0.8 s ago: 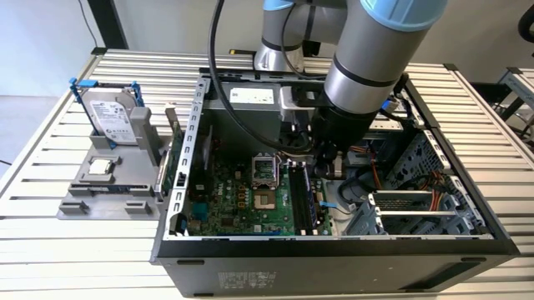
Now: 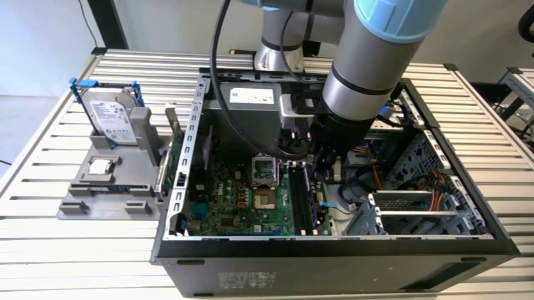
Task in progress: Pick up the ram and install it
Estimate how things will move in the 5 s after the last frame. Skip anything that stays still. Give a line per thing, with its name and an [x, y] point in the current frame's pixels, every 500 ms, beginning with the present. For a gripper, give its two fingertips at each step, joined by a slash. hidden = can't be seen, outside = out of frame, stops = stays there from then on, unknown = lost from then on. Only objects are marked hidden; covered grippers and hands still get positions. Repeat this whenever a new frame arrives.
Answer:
gripper: [314, 178]/[314, 178] [313, 181]/[313, 181] [313, 182]/[313, 182] [312, 183]/[312, 183] [312, 188]/[312, 188] [311, 191]/[311, 191] [312, 187]/[312, 187] [315, 180]/[315, 180] [318, 172]/[318, 172] [321, 164]/[321, 164] [324, 155]/[324, 155]

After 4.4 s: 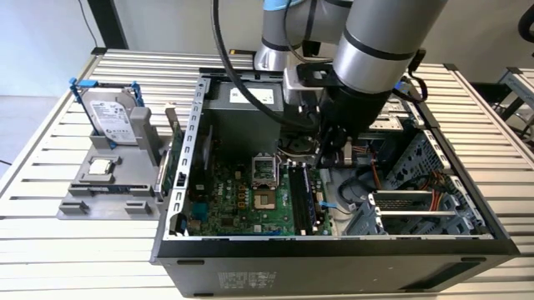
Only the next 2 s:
gripper: [320, 166]/[320, 166] [324, 157]/[324, 157] [327, 148]/[327, 148] stops

